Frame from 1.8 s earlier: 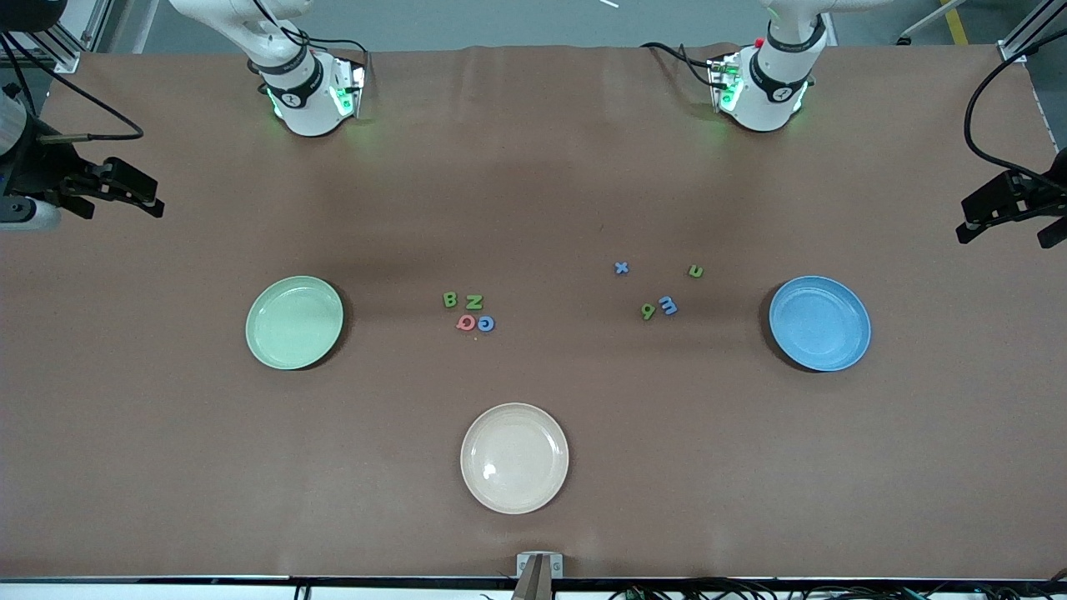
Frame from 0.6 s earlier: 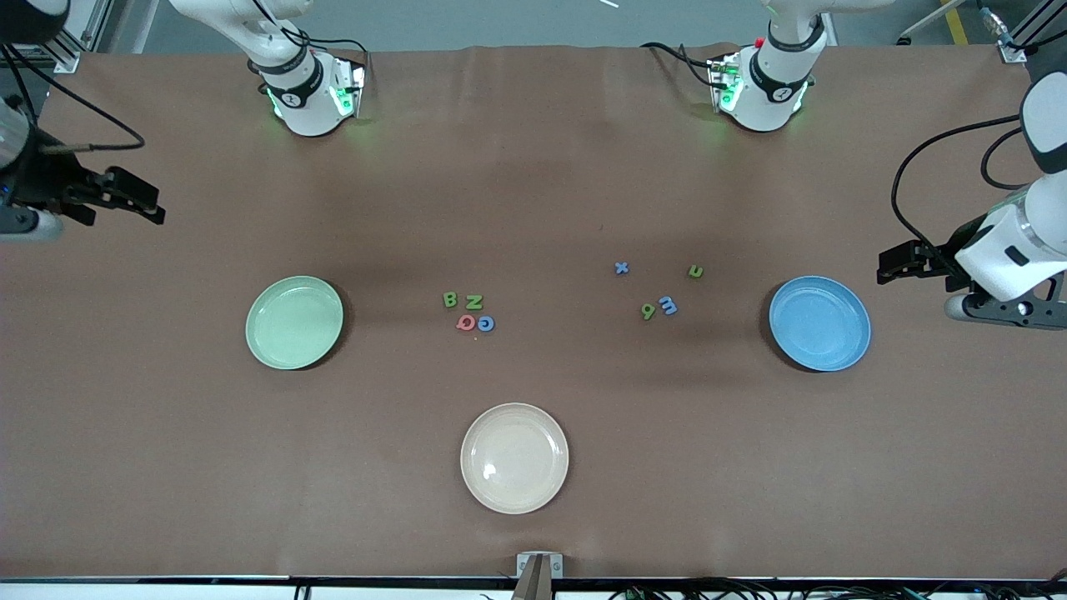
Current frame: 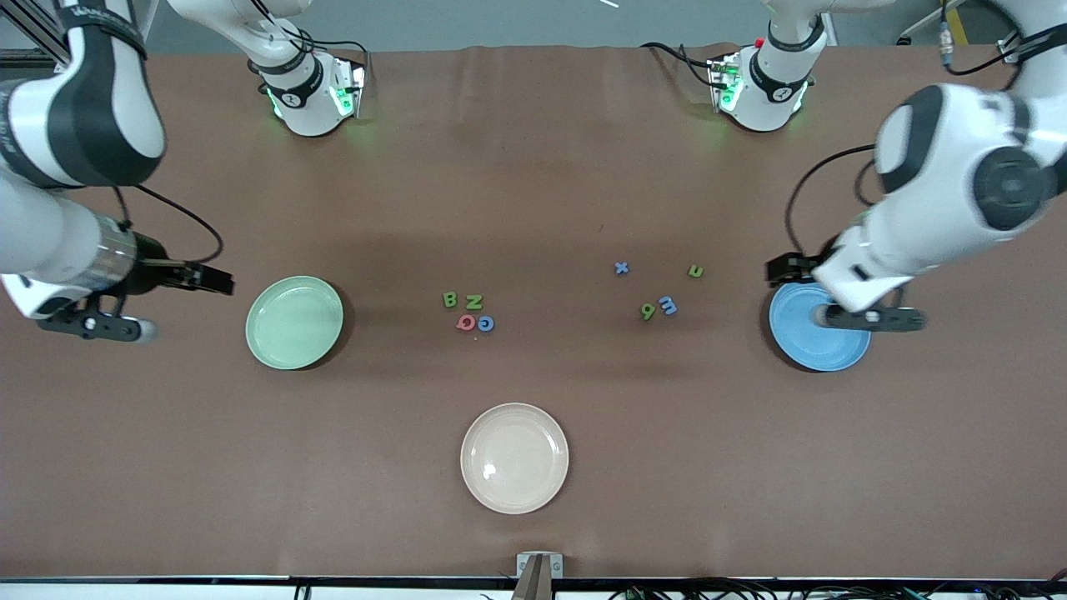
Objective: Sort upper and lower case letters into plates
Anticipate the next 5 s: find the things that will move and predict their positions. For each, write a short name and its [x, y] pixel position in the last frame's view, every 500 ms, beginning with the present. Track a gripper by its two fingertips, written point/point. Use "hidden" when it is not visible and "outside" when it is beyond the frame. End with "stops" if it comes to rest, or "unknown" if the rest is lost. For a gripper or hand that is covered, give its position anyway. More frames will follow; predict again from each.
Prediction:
robot's left gripper: [775, 283]/[831, 287] [688, 282]/[736, 295] [679, 269]/[722, 282] [680, 266]/[720, 280] [675, 262]/[713, 276] [679, 263]/[707, 273] [682, 265]/[704, 273] [688, 268]/[699, 272] [721, 272]/[732, 276] [805, 277]/[817, 283] [807, 288]/[818, 295]
robot's right gripper: [173, 281]/[229, 288] [294, 306]/[342, 323] [392, 308]/[433, 330] [413, 316]/[452, 337] [441, 320]/[479, 337] [448, 325]/[478, 339] [447, 322]/[473, 334] [453, 318]/[479, 329] [460, 317]/[474, 323] [410, 325]/[426, 330] [298, 316]/[315, 318]

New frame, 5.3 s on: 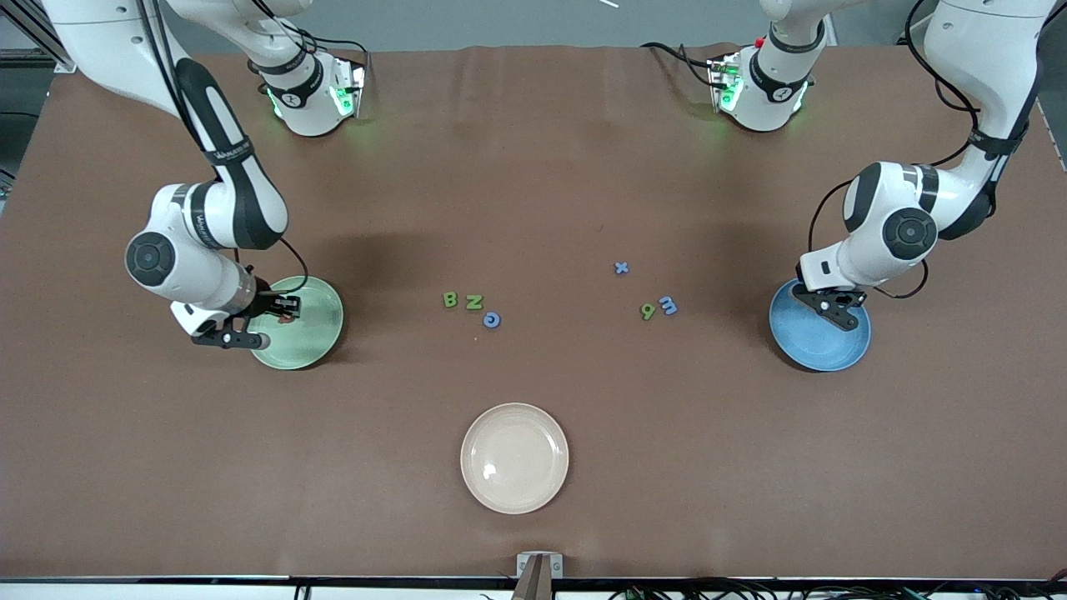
robot's left gripper: [808, 291]/[818, 297] [812, 292]/[822, 298] [813, 285]/[851, 306] [755, 280]/[800, 300] [666, 273]/[713, 272] [614, 271]/[655, 262] [606, 271]/[646, 264] [604, 271]/[644, 266] [610, 272]/[635, 268] [613, 272]/[625, 270] [615, 278]/[627, 276]
robot's right gripper: [278, 312]/[294, 313] [286, 303]/[302, 304] [287, 306]/[328, 308] [368, 296]/[408, 307] [409, 291]/[445, 307] [431, 282]/[468, 296] [431, 286]/[465, 297] [438, 288]/[461, 295] stops

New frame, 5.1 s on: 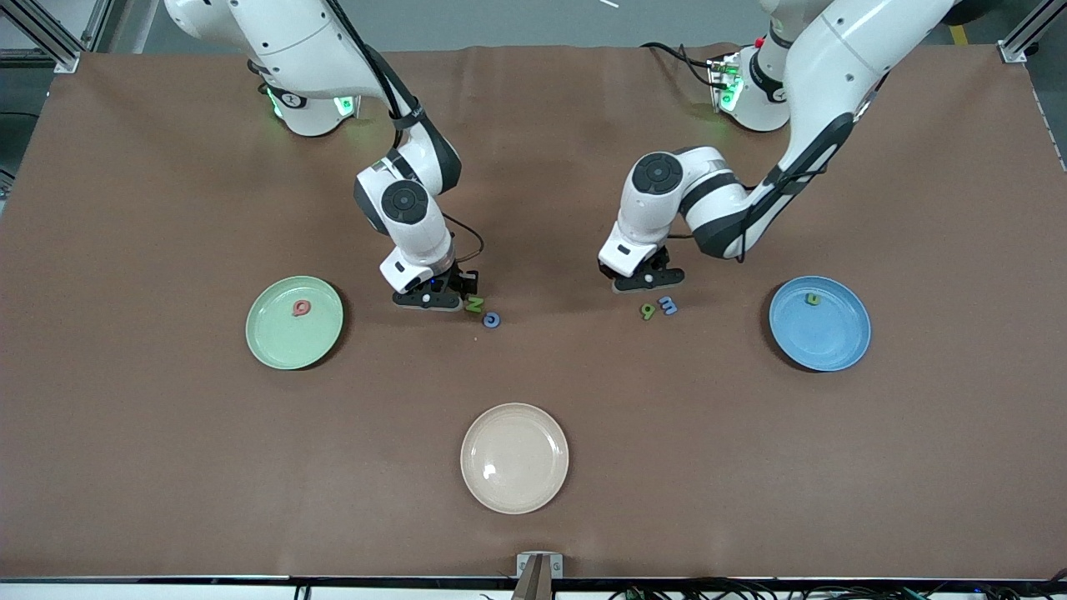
green letter N: [475, 305] [475, 305] [475, 305] [475, 305] [475, 305] [475, 305] [475, 305] [474, 306] [471, 307] [461, 308] [440, 313]
robot's left gripper: [622, 282]/[635, 280] [706, 284]/[720, 284] [780, 286]/[795, 288] [826, 315]/[840, 318] [834, 323]/[847, 326] [826, 322]/[843, 326] [794, 314]/[840, 323] [729, 311]/[773, 303] [652, 315]/[693, 300] [659, 321]/[697, 304] [665, 318]/[701, 301]
robot's right gripper: [439, 295]/[463, 297] [439, 300]/[454, 300] [317, 322]/[331, 320] [300, 318]/[313, 316] [316, 314]/[356, 313] [415, 281]/[455, 292] [458, 279]/[495, 293] [467, 286]/[502, 297] [454, 302]/[483, 310] [458, 304]/[475, 309] [415, 314]/[433, 318]

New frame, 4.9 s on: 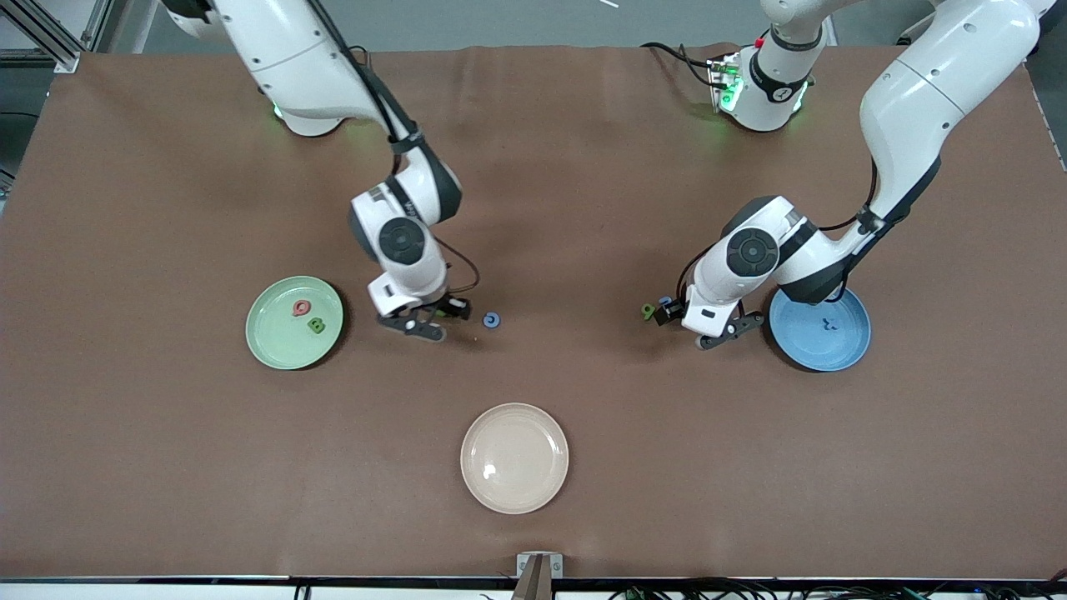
green letter N: [440, 313] hidden hidden [288, 320] stops
robot's left gripper: [665, 319]/[701, 302] [664, 313]/[694, 300] [663, 311]/[691, 298] [662, 311]/[690, 299] [660, 312]/[688, 300] [662, 314]/[688, 303] [660, 313]/[680, 305] [663, 313]/[675, 309] [679, 317]/[691, 314] [755, 315]/[770, 313] [793, 313]/[807, 312]
robot's right gripper: [431, 309]/[449, 314] [317, 325]/[337, 326] [269, 321]/[288, 320] [272, 321]/[315, 319] [391, 299]/[431, 313] [453, 299]/[489, 320] [470, 301]/[504, 322] [471, 304]/[503, 320] [478, 305]/[503, 317] [474, 310]/[497, 320] [476, 315]/[500, 324]

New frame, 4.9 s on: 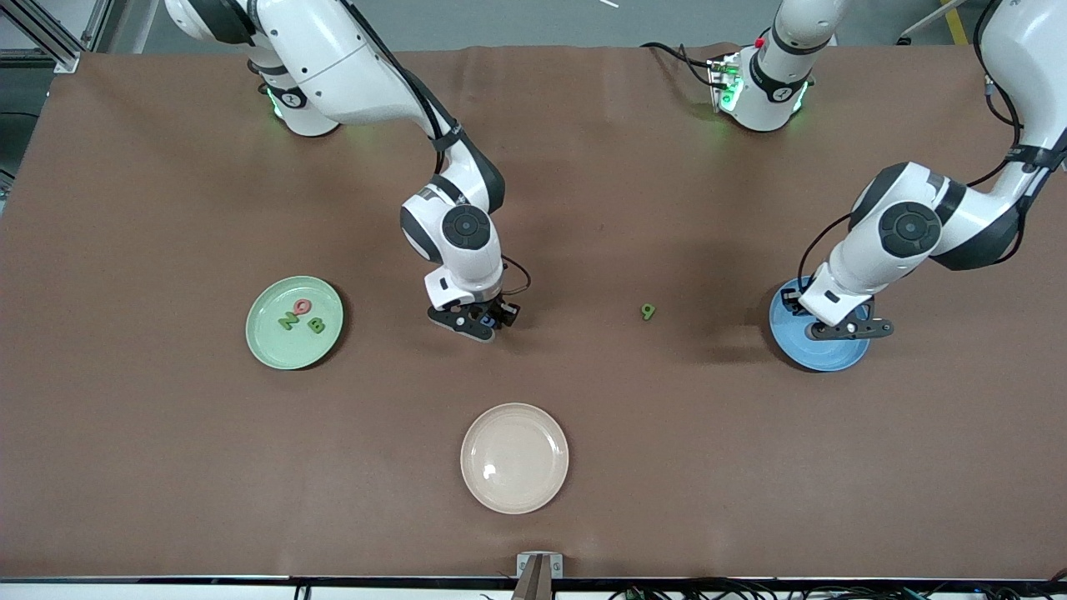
blue letter G: [487, 320] [487, 320] hidden [387, 316] [341, 301] [320, 299] stops
robot's left gripper: [796, 312]/[810, 311] [794, 315]/[806, 315] [792, 317]/[805, 317] [781, 319]/[814, 318] [701, 312]/[748, 304] [628, 319]/[670, 303] [633, 338]/[668, 317] [633, 332]/[665, 308] [634, 327]/[662, 306] stops
robot's right gripper: [476, 315]/[500, 324] [476, 316]/[499, 324] [468, 321]/[482, 326] [383, 312]/[398, 316] [344, 294]/[359, 298] [309, 297]/[324, 300] [297, 295]/[323, 301] [255, 281]/[301, 289] [138, 243]/[198, 246] [88, 238]/[154, 241] [98, 242]/[163, 243]

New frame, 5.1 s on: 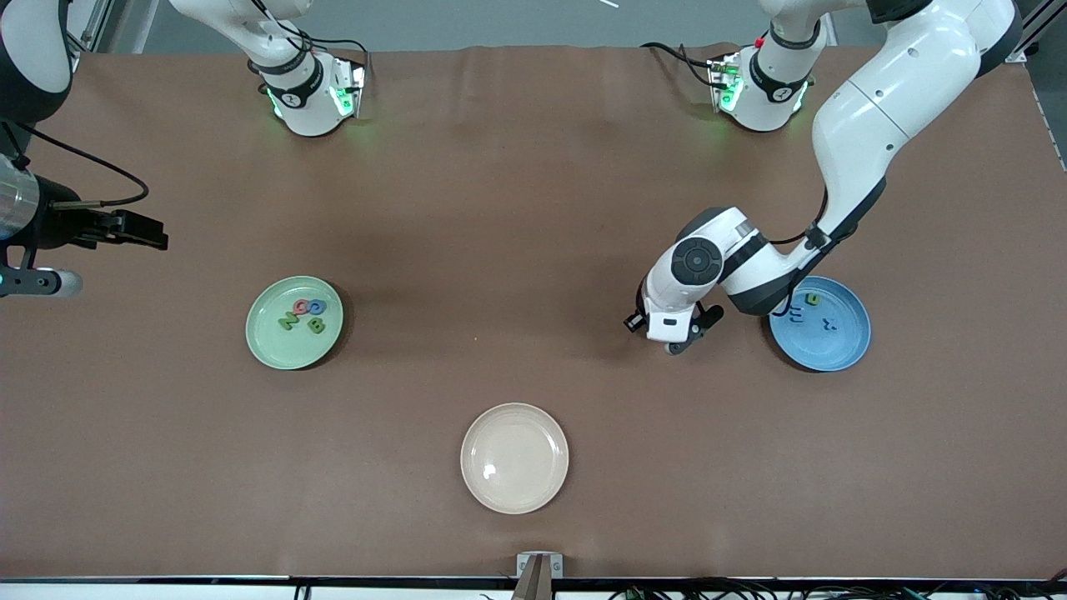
robot's left gripper: [635, 323]/[654, 308] [638, 321]/[650, 310] [661, 313]/[675, 304] [798, 300]/[818, 297] [818, 313]/[836, 313] [805, 327]/[822, 329] [803, 335]/[820, 338] [801, 335]/[827, 340] [792, 333]/[837, 340] [795, 327]/[840, 330] [878, 284]/[939, 284]
robot's right gripper: [98, 242]/[164, 243] [88, 240]/[154, 239] [74, 216]/[142, 214] [66, 217]/[133, 215] [66, 217]/[133, 215] [62, 222]/[130, 220] [45, 220]/[116, 219] [57, 220]/[125, 218] [67, 211]/[133, 210] [70, 191]/[136, 190] [68, 195]/[134, 194]

